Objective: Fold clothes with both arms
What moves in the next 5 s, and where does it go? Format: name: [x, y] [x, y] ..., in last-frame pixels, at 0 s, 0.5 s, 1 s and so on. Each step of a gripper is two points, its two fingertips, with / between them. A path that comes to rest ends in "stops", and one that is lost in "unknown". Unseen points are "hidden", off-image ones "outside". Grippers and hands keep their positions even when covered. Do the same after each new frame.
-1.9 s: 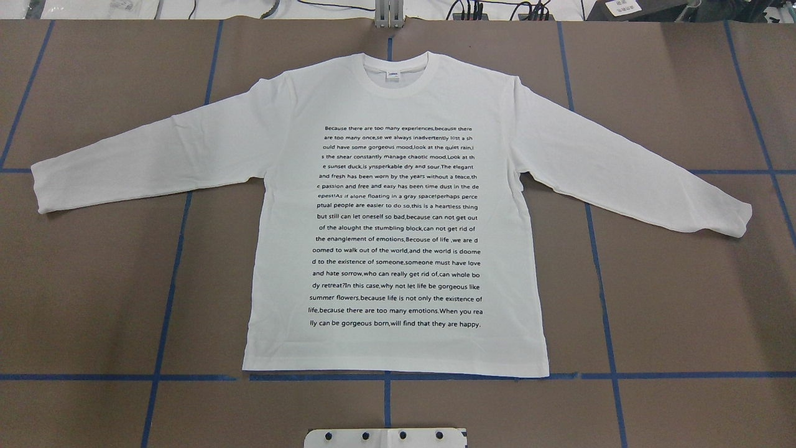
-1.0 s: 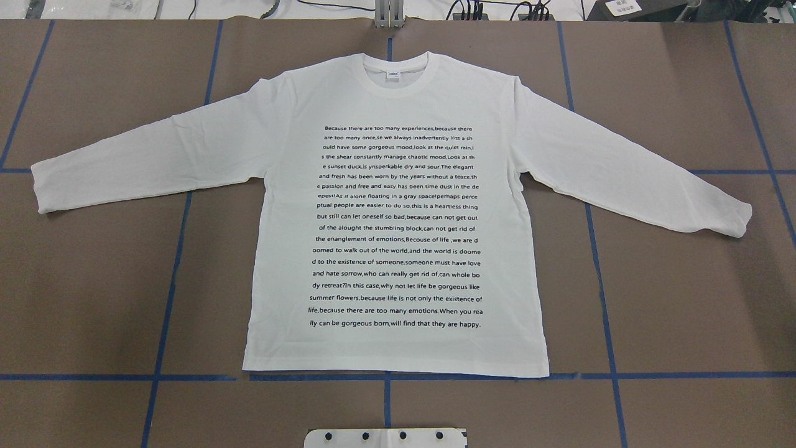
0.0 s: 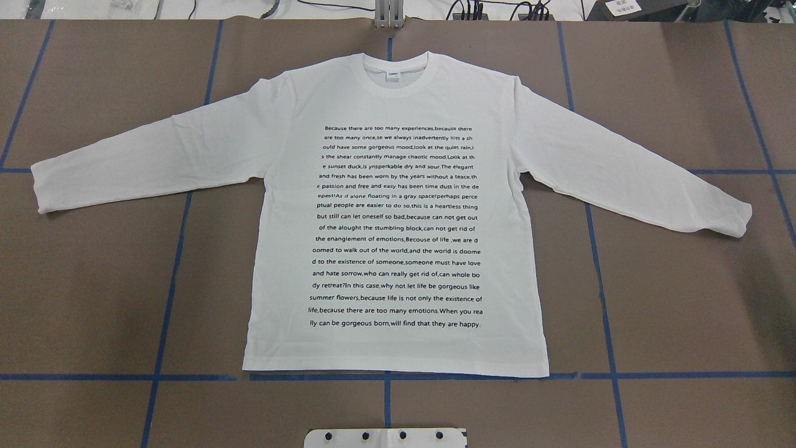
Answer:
white long-sleeve printed shirt: [389, 207] [389, 207] [389, 207] [389, 207] [389, 207] [389, 207] [388, 206] [380, 206] [371, 205] [362, 209] [358, 211]
robot's right gripper: outside [756, 211]/outside [725, 206]/[765, 201] [722, 209]/[759, 204] [728, 212]/[747, 210] [730, 204]/[731, 203] [718, 183]/[719, 183] [640, 130]/[641, 131] [505, 87]/[506, 87] [369, 61]/[370, 61] [335, 94]/[336, 94]

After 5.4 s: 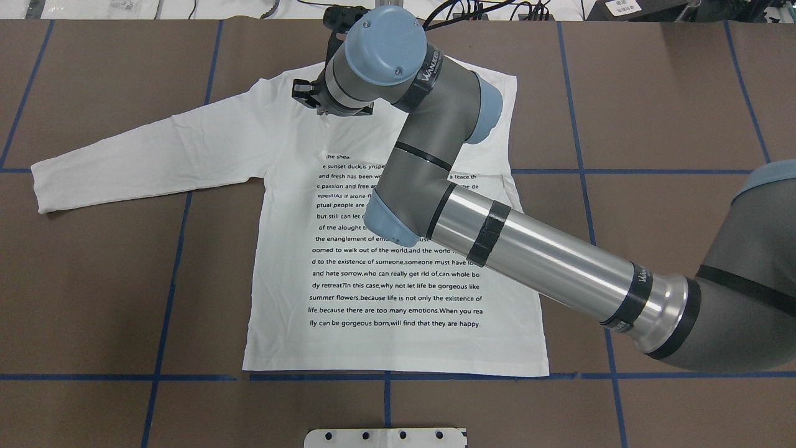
robot's left gripper: outside outside outside outside outside outside outside outside outside/[16, 155] outside/[43, 158] [15, 174]/[58, 172]
robot's right gripper: [322, 110]/[323, 110] [305, 123]/[306, 123] [302, 134]/[303, 134] [293, 127]/[294, 127] [287, 114]/[289, 114] [275, 116]/[298, 119] [270, 115]/[318, 122] [360, 101]/[408, 107] [524, 88]/[573, 87] [672, 70]/[722, 64] [723, 70]/[774, 61]

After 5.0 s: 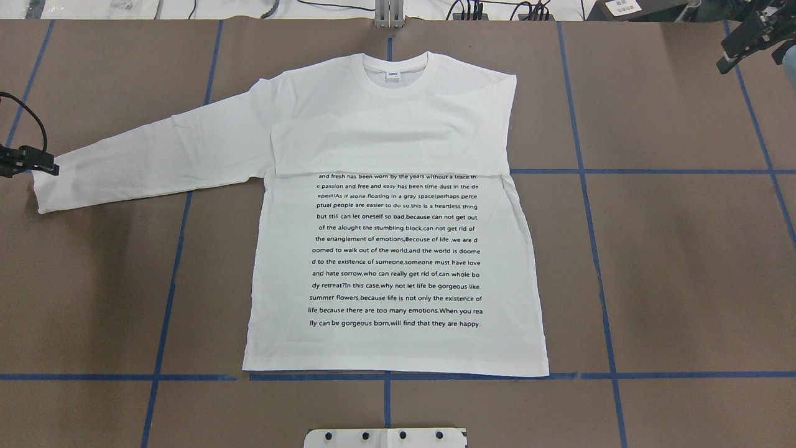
white long-sleeve printed shirt: [357, 212] [357, 212] [357, 212] [355, 212] [353, 212] [358, 212] [369, 214] [380, 216] [386, 218] [392, 220] [392, 220]
robot's left gripper: [15, 173]/[57, 172] [17, 181]/[60, 180] [21, 185]/[54, 184] [27, 186]/[51, 185] [44, 182]/[46, 182] [61, 165]/[62, 165] [136, 140]/[137, 139] [281, 124]/[282, 124] [386, 72]/[387, 71] [435, 111]/[436, 110] [458, 136]/[459, 136]
robot's right gripper: [722, 70]/[773, 61] [732, 79]/[783, 71] [730, 80]/[781, 72] [729, 79]/[781, 72] [729, 78]/[780, 71] [731, 83]/[783, 76] [737, 94]/[788, 88] [745, 109]/outside [747, 116]/outside [744, 118]/[795, 114] [741, 119]/[792, 115]

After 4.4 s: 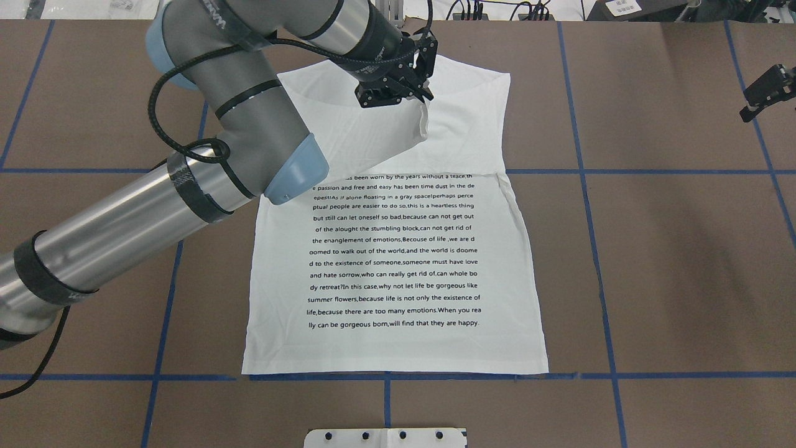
robot's left gripper: [432, 105]/[433, 105] [454, 132]/[455, 131] [475, 173]/[476, 173] [479, 192]/[485, 189] [458, 195]/[499, 175] [421, 192]/[463, 172] [334, 213]/[381, 202] [258, 240]/[310, 238] [246, 252]/[299, 251] stops
robot's right gripper: [745, 118]/outside [741, 119]/[792, 115] [740, 122]/[790, 118] [737, 123]/[786, 119] [727, 120]/[774, 117] [648, 149]/[693, 150] [589, 225]/[635, 231] [529, 307]/[576, 314] [516, 346]/[562, 351] [520, 351]/[555, 355] [520, 356]/[553, 360]

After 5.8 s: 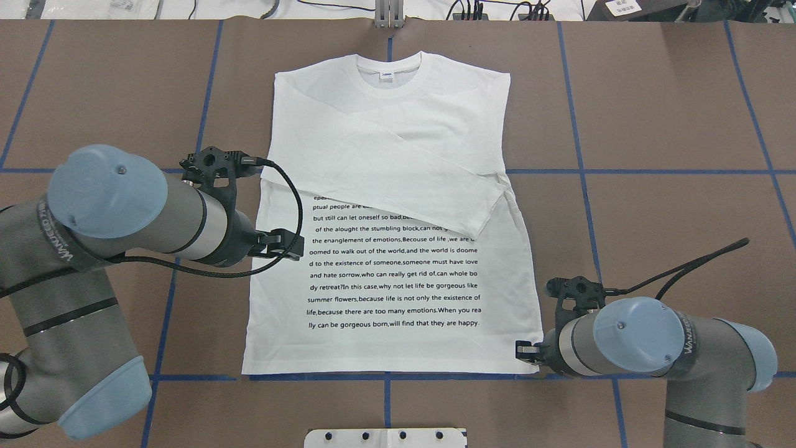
robot's left gripper: [244, 254]/[296, 254] [242, 258]/[293, 256] [233, 330]/[280, 320] [225, 369]/[274, 358] [223, 370]/[272, 358] [227, 366]/[273, 354] [228, 361]/[271, 351] [235, 361]/[272, 352] [244, 360]/[273, 353] stops
robot's right gripper: [533, 358]/[537, 359] [531, 357]/[533, 357] [524, 349]/[526, 349] [523, 345]/[525, 345] [524, 343]/[525, 343] stops

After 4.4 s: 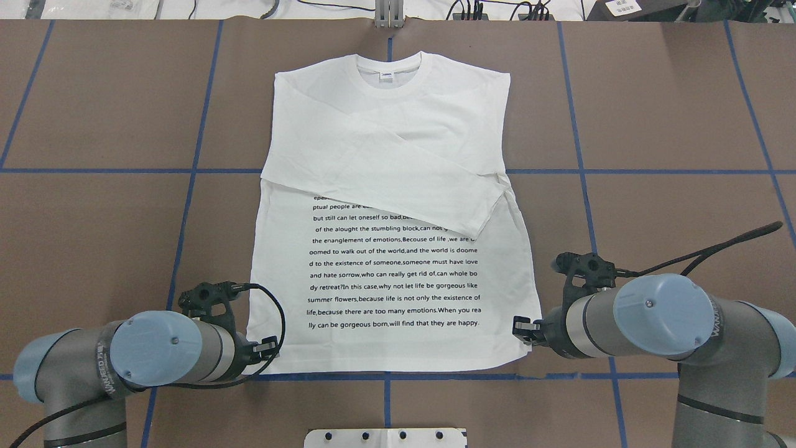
white long-sleeve printed shirt: [393, 220] [393, 220] [393, 220] [393, 220] [393, 221] [397, 231] [398, 271] [397, 286] [394, 260] [395, 226] [397, 214]
robot's left gripper: [242, 360]/[271, 353] [245, 360]/[271, 353] [262, 358]/[274, 354] [267, 356]/[270, 355] [268, 355]/[270, 354] [258, 363]/[260, 362] [246, 408]/[248, 408] outside [239, 367]/[241, 367] [237, 269]/[239, 268] [240, 209]/[242, 208]
robot's right gripper: [527, 338]/[528, 338] [527, 338]/[528, 338] [527, 337]/[528, 337] [526, 337]/[527, 338] [531, 336]/[533, 337] [550, 359]/[551, 360] [572, 396]/[574, 396] [584, 405]/[585, 406] [574, 334]/[576, 334] [583, 255]/[584, 256] [561, 197]/[563, 197]

